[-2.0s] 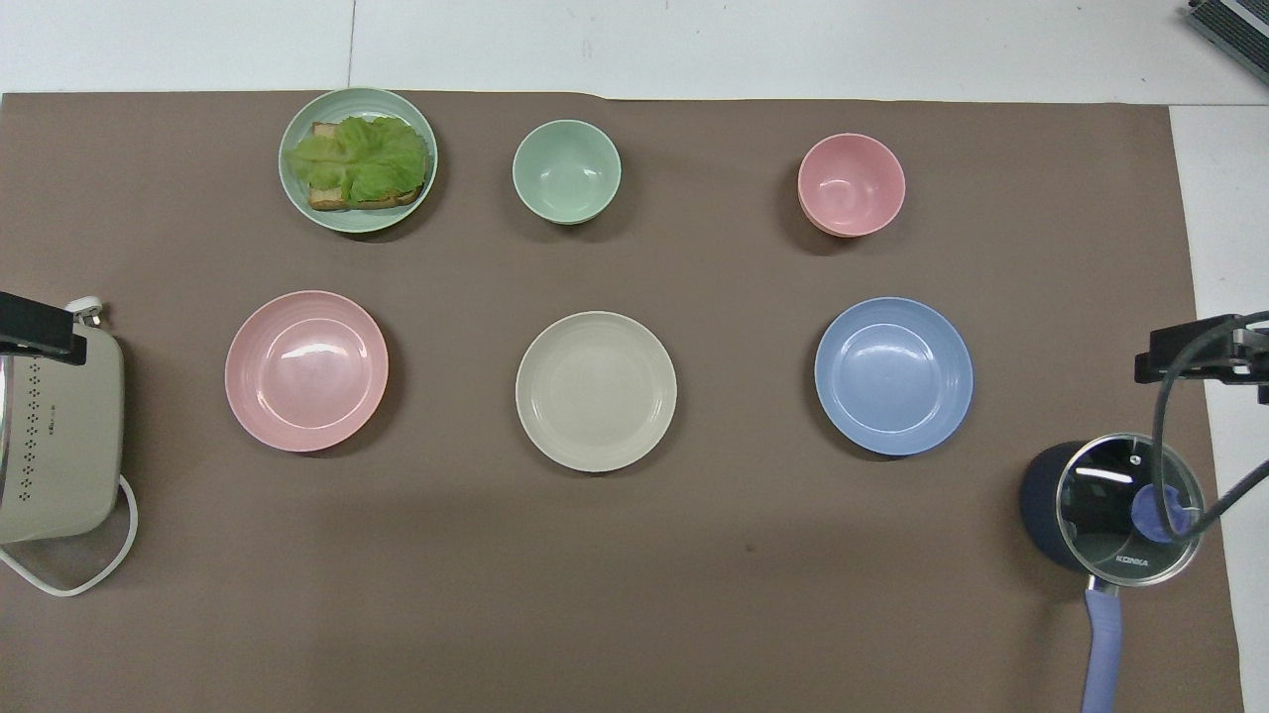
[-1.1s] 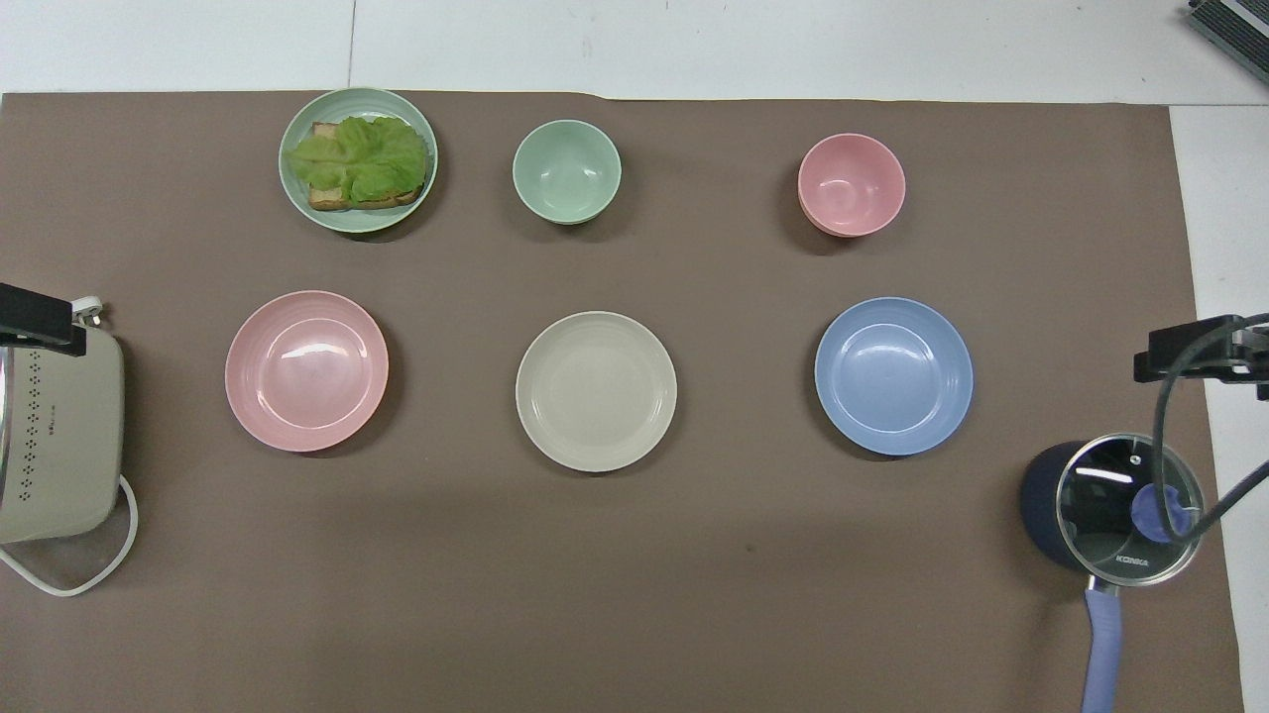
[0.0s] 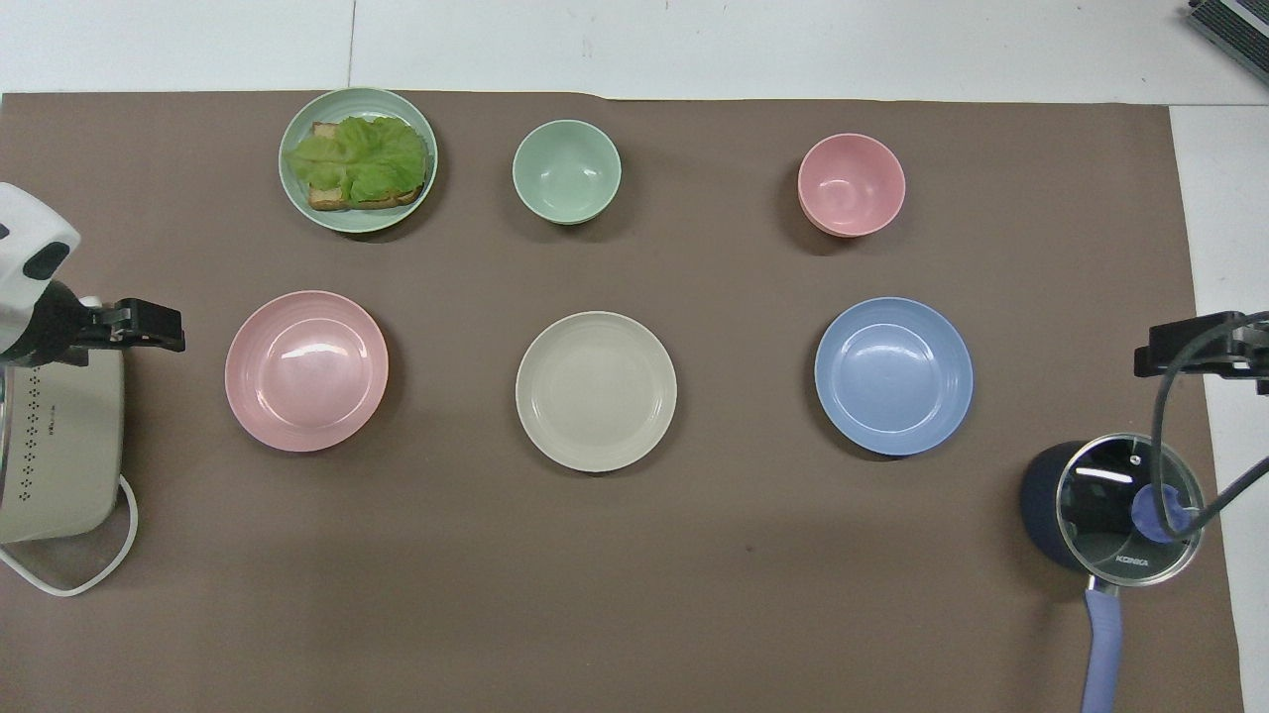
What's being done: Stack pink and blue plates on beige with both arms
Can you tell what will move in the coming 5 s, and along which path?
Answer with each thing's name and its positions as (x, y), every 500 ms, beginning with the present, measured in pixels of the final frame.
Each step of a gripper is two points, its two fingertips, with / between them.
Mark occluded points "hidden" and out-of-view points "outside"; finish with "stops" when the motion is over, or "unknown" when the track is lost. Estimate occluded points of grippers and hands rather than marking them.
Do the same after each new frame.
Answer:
pink plate: (305, 370) (305, 370) (305, 370) (305, 370) (305, 370) (308, 368) (319, 363) (446, 364) (521, 349) (547, 362) (590, 384)
robot's left gripper: (171, 339)/(80, 354) (215, 347)/(136, 357) (241, 362)/(166, 371) (261, 372)/(191, 380) (240, 373)/(224, 374) (222, 374)/(218, 374) (243, 363)/(239, 364) (361, 365)/(358, 365) (476, 358)/(472, 359) (505, 387)/(501, 387) (525, 392)/(521, 393)

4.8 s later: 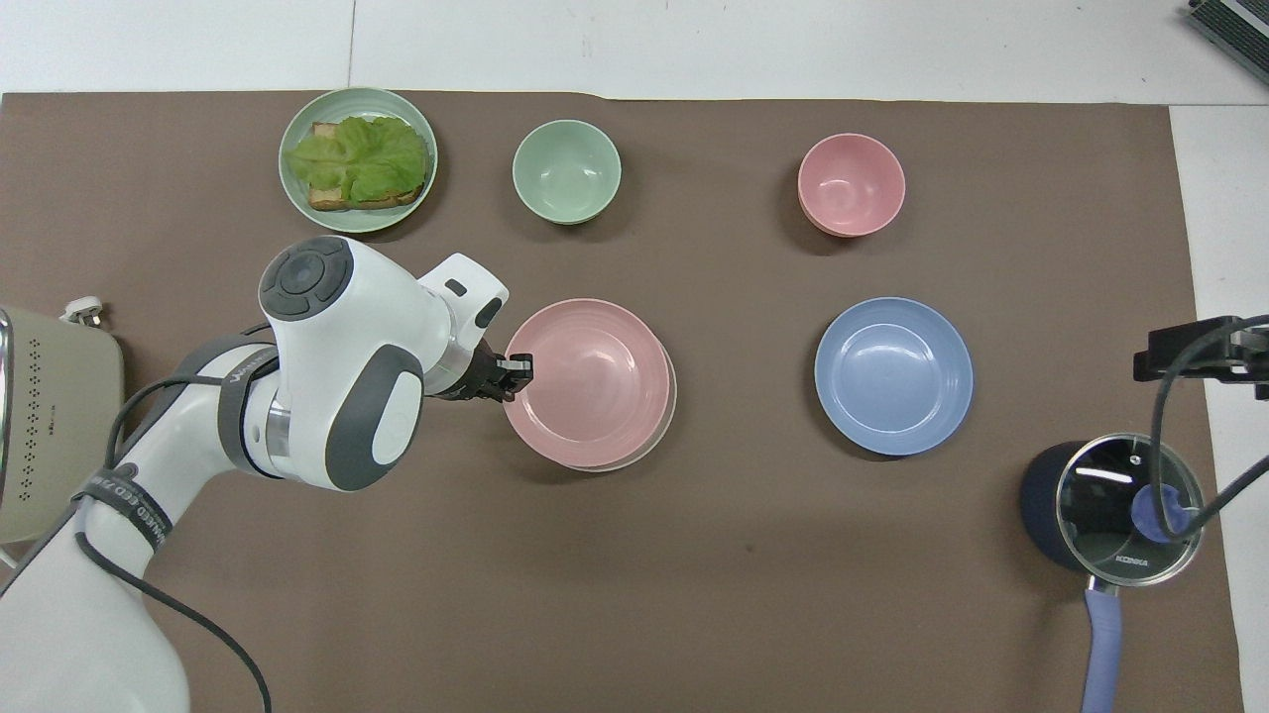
blue plate: (894, 376) (894, 376) (894, 376) (894, 376) (894, 376) (894, 376) (894, 376) (903, 376) (906, 374) (910, 384) (818, 402)
robot's left gripper: (516, 389)/(513, 390) (525, 390)/(517, 391) (539, 377)/(475, 389) (418, 342)/(344, 350) (269, 304)/(184, 313) (190, 290)/(93, 302) (134, 308)/(27, 320) stops
robot's right gripper: (1262, 390)/(1148, 372) (1262, 393)/(1148, 374) (1267, 394)/(1154, 374) (1201, 364)/(1099, 351) (1086, 349)/(1005, 346) (1033, 370)/(961, 368) (1019, 379)/(951, 376) (987, 380)/(971, 379) (987, 373)/(983, 373) (1000, 365)/(996, 366) (915, 372)/(912, 373)

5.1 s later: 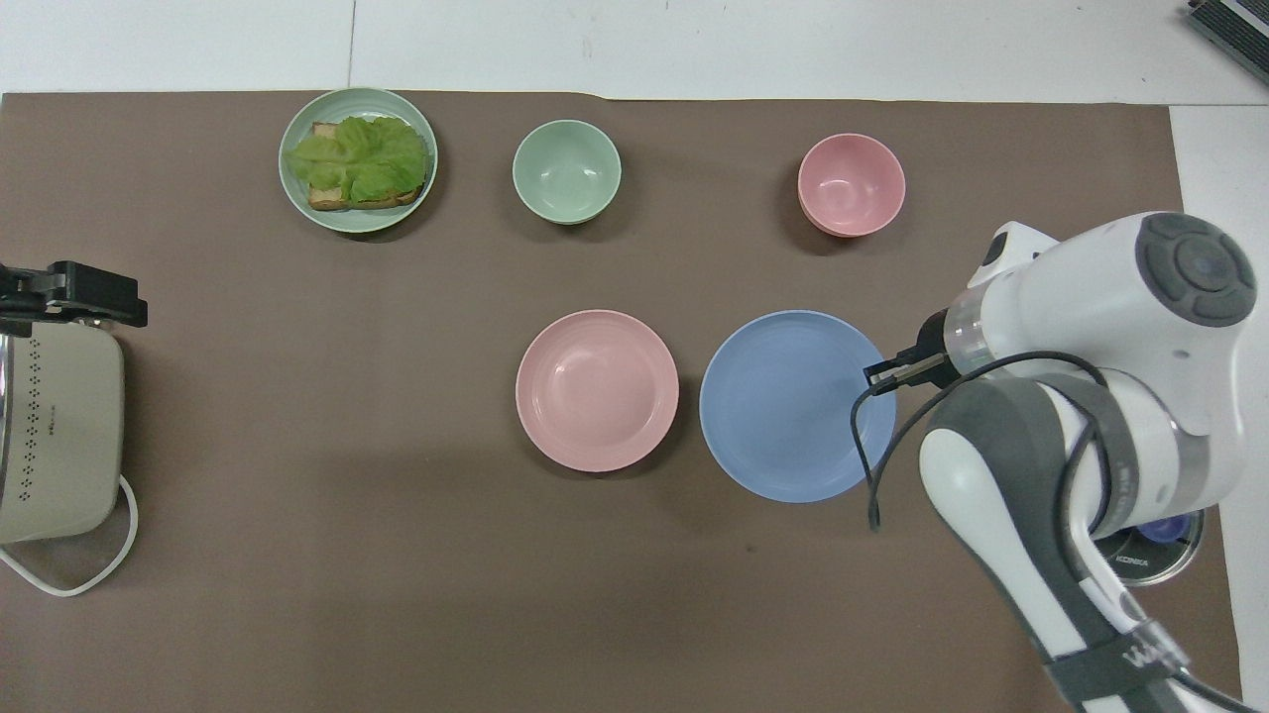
blue plate: (797, 406) (690, 399) (612, 406) (604, 405) (605, 397) stops
robot's right gripper: (891, 375)/(888, 376) (778, 377)/(774, 378) (688, 397)/(685, 397) (686, 397)/(683, 397) (687, 388)/(684, 388) (703, 385)/(664, 387) (825, 311)/(748, 303) (997, 305)/(906, 288) (1121, 344)/(1015, 317) outside/(1186, 328) outside/(1179, 346)

